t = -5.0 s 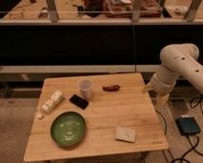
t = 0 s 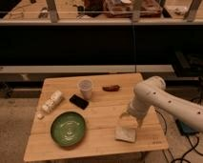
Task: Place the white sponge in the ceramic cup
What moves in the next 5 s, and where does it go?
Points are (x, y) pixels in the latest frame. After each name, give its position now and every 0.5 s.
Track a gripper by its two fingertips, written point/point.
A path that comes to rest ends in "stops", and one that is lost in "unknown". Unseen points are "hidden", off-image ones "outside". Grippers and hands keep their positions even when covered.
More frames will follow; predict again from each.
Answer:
robot's right gripper: (138, 125)/(120, 116) (135, 127)/(117, 118) (133, 133)/(115, 121) (133, 135)/(116, 121) (134, 137)/(119, 120) (136, 141)/(121, 124) (133, 144)/(120, 125) (132, 144)/(119, 126) (131, 144)/(118, 126) (129, 144)/(117, 127) (128, 144)/(116, 127)

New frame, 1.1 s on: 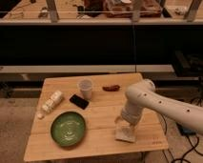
robot's right gripper: (132, 133)/(115, 121) (133, 135)/(117, 121) (134, 137)/(119, 121) (136, 142)/(121, 124) (133, 144)/(120, 126) (132, 144)/(119, 126) (131, 144)/(118, 126) (129, 144)/(117, 127) (127, 144)/(116, 127) (125, 144)/(114, 128) (124, 144)/(113, 128)

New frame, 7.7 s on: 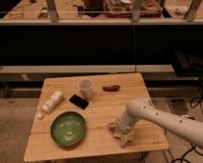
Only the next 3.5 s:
robot's right gripper: (121, 143)/(107, 125) (123, 141)/(107, 120) (129, 141)/(119, 115) (132, 141)/(129, 115) (130, 138)/(126, 114) (126, 138)/(122, 115) (122, 143)/(119, 120) (123, 144)/(120, 121)

